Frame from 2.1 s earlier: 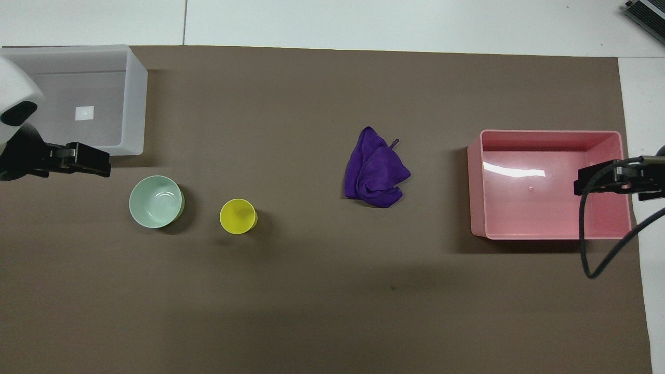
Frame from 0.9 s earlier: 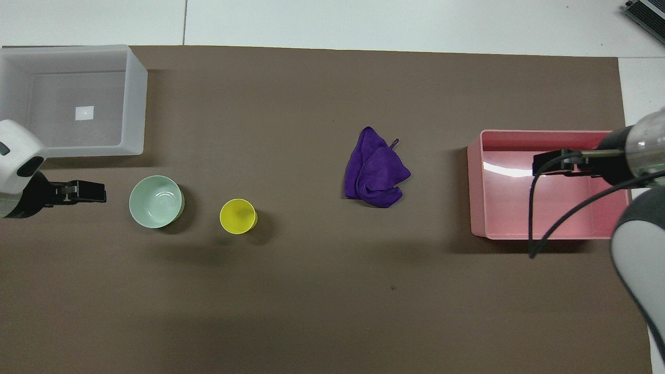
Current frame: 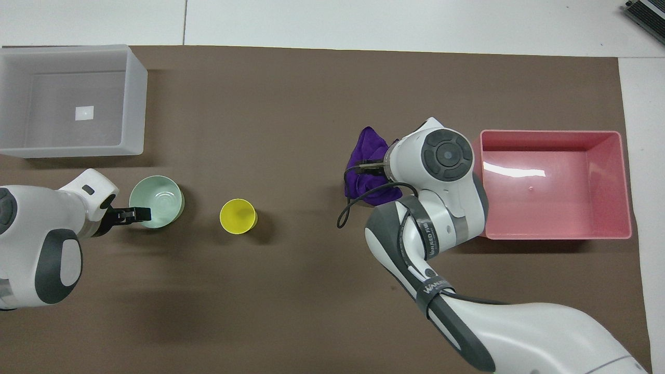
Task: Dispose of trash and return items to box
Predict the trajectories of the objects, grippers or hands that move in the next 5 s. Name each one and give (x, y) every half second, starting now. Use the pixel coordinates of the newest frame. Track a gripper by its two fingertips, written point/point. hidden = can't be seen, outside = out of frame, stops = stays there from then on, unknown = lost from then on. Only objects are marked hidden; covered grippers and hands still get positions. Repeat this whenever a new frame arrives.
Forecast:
pale green bowl: (157, 202) (153, 213) (153, 214) (88, 138) (64, 101) (88, 101) (99, 110) (100, 110) (100, 110) hidden (100, 110)
purple cloth: (376, 169) (374, 168) (374, 168) (417, 149) (505, 138) (568, 153) (534, 171) (526, 176) stops
robot's left gripper: (145, 215)/(110, 220) (136, 216)/(131, 217) (109, 192)/(107, 192) (57, 139)/(55, 140) (36, 101)/(34, 101) (65, 101)/(63, 102) (87, 106)/(61, 107) (83, 111)/(44, 114) (137, 121)/(92, 122) (226, 187)/(185, 182) (240, 219)/(202, 211)
robot's right gripper: (402, 168)/(366, 169) (389, 170)/(364, 172) (381, 170)/(377, 170) (409, 154)/(404, 153) (519, 139)/(514, 138) (585, 156)/(580, 155) (548, 174)/(544, 174) (554, 173)/(523, 170) (561, 161)/(516, 155) (624, 162)/(568, 153) outside/(613, 171)

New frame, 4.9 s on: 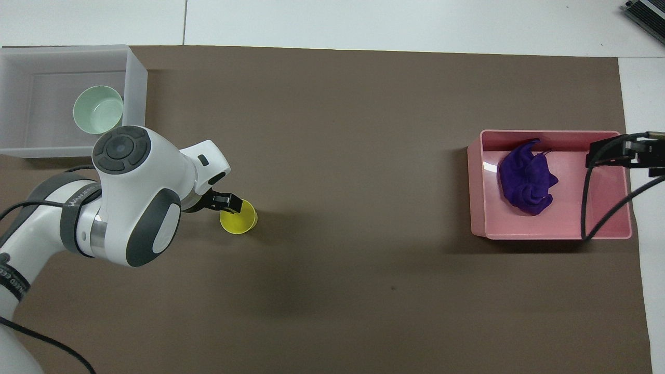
yellow cup: (239, 216) (239, 216) (240, 222) (202, 193) (119, 153) (73, 128) (79, 119) (85, 109) (88, 101) stops
robot's left gripper: (234, 213)/(196, 207) (232, 216)/(218, 212) (227, 215)/(226, 215) (184, 186)/(183, 186) (95, 145)/(94, 144) (36, 118)/(35, 118) (62, 113)/(60, 112) (67, 103)/(63, 102) (84, 110)/(50, 101) (73, 129)/(31, 122) (81, 151)/(28, 149)
robot's right gripper: outside/(603, 164) outside/(609, 178) (654, 189)/(593, 184) (651, 190)/(591, 185) (650, 190)/(590, 185) (647, 188)/(588, 183) (647, 189)/(588, 184) (644, 187)/(585, 182) stops

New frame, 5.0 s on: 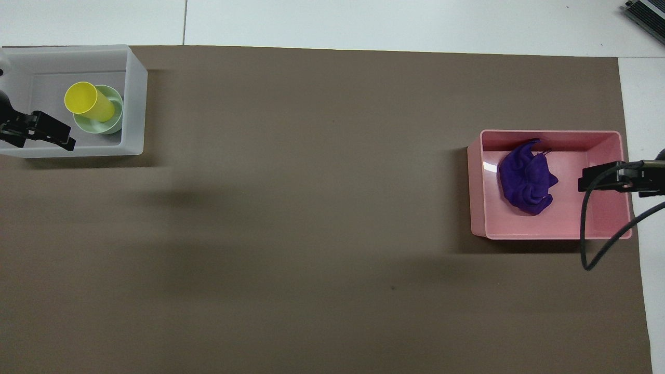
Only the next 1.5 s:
robot's left gripper: (81, 151)/(28, 149) (78, 194)/(20, 192) (66, 191)/(7, 191) unknown

